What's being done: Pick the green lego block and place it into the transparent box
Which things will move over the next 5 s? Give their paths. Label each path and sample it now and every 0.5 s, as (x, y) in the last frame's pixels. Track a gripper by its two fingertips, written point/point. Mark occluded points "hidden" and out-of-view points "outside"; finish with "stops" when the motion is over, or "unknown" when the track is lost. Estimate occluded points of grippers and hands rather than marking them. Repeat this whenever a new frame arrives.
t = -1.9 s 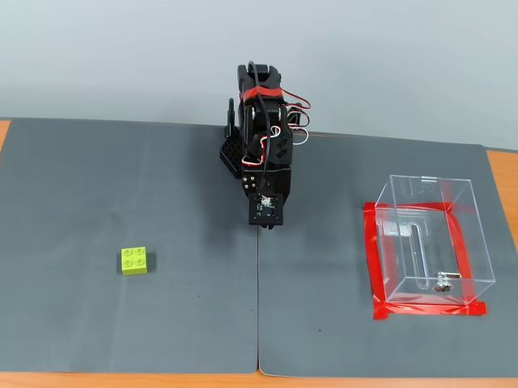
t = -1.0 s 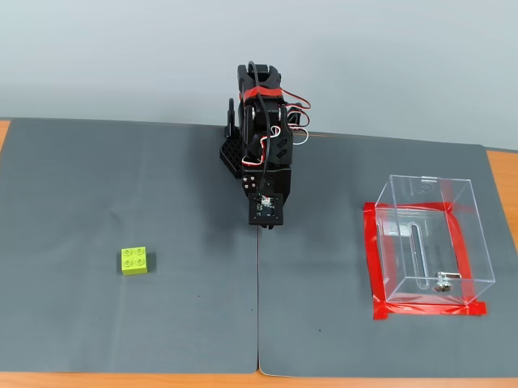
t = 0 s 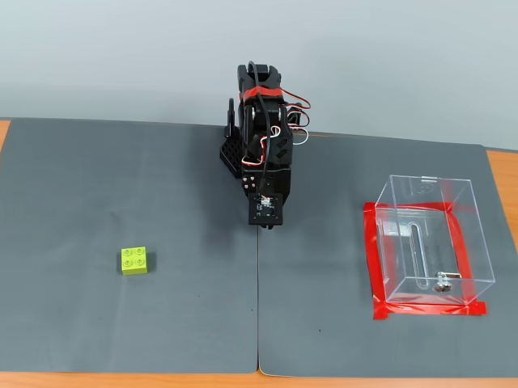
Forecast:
gripper: (265, 229)/(265, 229) (265, 229)/(264, 229) (266, 229)/(266, 229) (254, 230)/(254, 230) (190, 230)/(190, 230) (136, 218)/(136, 218) (124, 230)/(124, 230) (121, 257)/(113, 241) (136, 273)/(126, 254) (138, 278)/(127, 259) (134, 274)/(127, 263)

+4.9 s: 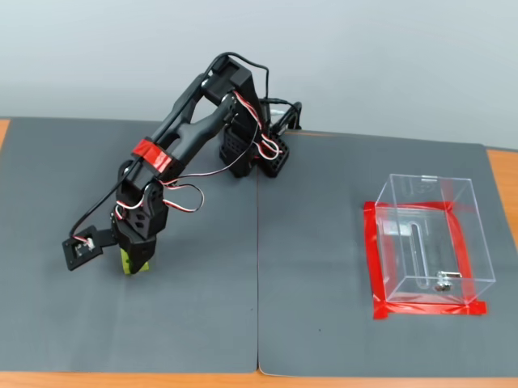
green lego block: (134, 259) (134, 261) (115, 235) (158, 231) (321, 234) (426, 185) (434, 202) (439, 205) (430, 229) (435, 229) (439, 230)
gripper: (133, 274)/(125, 258) (133, 274)/(127, 263) (115, 251)/(105, 241) (149, 235)/(134, 226) (322, 249)/(304, 251) (436, 183)/(429, 193) (443, 196)/(438, 207) (450, 199)/(446, 210) (449, 198)/(447, 205) (419, 218)/(419, 218) (269, 202)/(269, 202)

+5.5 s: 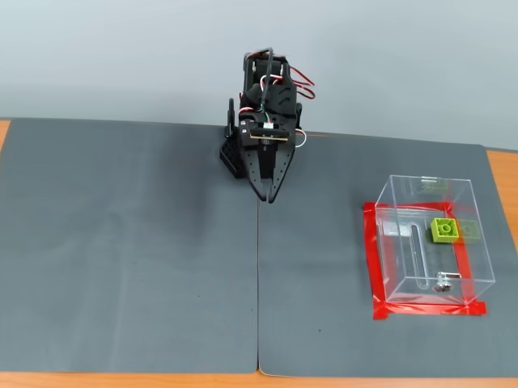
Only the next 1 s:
gripper: (264, 201)/(264, 201) (261, 226)/(261, 226) (256, 241)/(256, 241)

